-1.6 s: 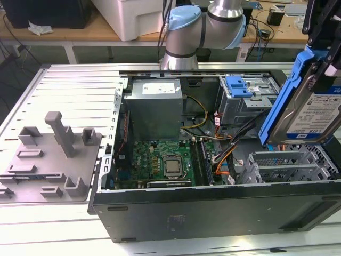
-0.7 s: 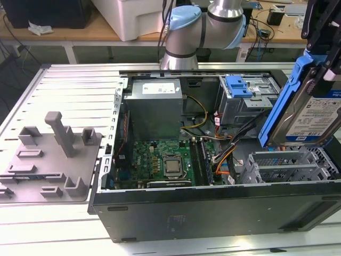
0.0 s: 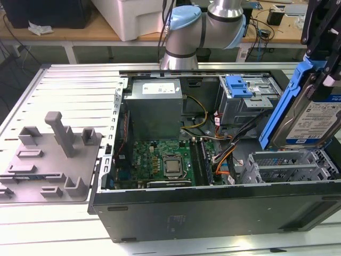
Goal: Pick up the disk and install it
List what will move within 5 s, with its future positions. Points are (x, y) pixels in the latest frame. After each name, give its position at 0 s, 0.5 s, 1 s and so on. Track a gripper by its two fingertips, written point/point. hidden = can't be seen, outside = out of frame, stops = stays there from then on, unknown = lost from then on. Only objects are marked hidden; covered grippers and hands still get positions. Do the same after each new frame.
hard disk in blue caddy: (315, 105) (314, 108) (313, 110) (311, 112) (310, 113) (309, 114) (309, 115) (308, 116) stops
gripper: (304, 86)/(314, 99) (303, 88)/(313, 101) (302, 91)/(312, 103) (300, 93)/(311, 105) (299, 94)/(309, 107) (298, 96)/(308, 108) (298, 97)/(307, 109) (297, 98)/(306, 110) (296, 99)/(305, 111) stops

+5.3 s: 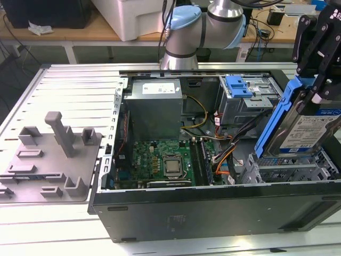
hard disk in blue caddy: (307, 118) (305, 120) (304, 122) (304, 123) (303, 123) (303, 123) (303, 124) (303, 124) (303, 124) (304, 122) (305, 121)
gripper: (295, 100)/(304, 113) (295, 101)/(304, 114) (293, 104)/(302, 117) (292, 105)/(301, 118) (292, 106)/(300, 119) (291, 107)/(300, 120) (291, 108)/(299, 120) (291, 108)/(299, 120) (291, 108)/(299, 120) (292, 104)/(301, 117) (293, 103)/(301, 116)

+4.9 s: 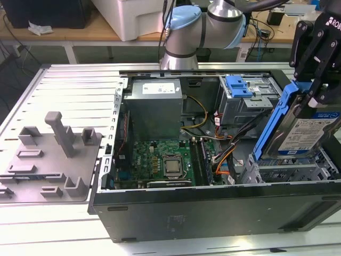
gripper: (293, 103)/(301, 116) (293, 104)/(301, 116) (292, 104)/(301, 117) (293, 105)/(301, 118) (293, 105)/(301, 118) (292, 105)/(301, 118) (292, 105)/(300, 118) (292, 106)/(300, 118) (291, 107)/(299, 119) (290, 109)/(298, 121) (289, 110)/(297, 123)

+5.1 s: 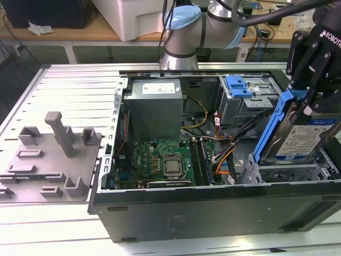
hard disk in blue caddy: (301, 126) (300, 127) (300, 128) (301, 128) (305, 124) (308, 118) stops
gripper: (289, 110)/(297, 123) (289, 111)/(297, 124) (288, 113)/(295, 126) (288, 114)/(295, 126) (292, 106)/(300, 119) (294, 102)/(303, 114) stops

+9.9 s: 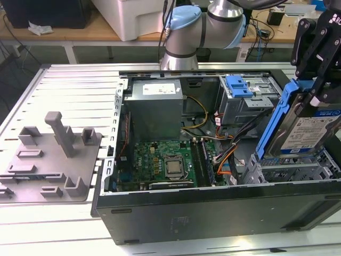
hard disk in blue caddy: (307, 119) (306, 120) (306, 120) (305, 121) (305, 122) (305, 122) (305, 123) (305, 124) stops
gripper: (294, 102)/(303, 115) (293, 103)/(302, 116) (293, 104)/(302, 117) (292, 105)/(301, 117) (292, 105)/(301, 118) (292, 106)/(301, 119) (292, 107)/(300, 120) (291, 108)/(300, 120) (291, 108)/(299, 121) stops

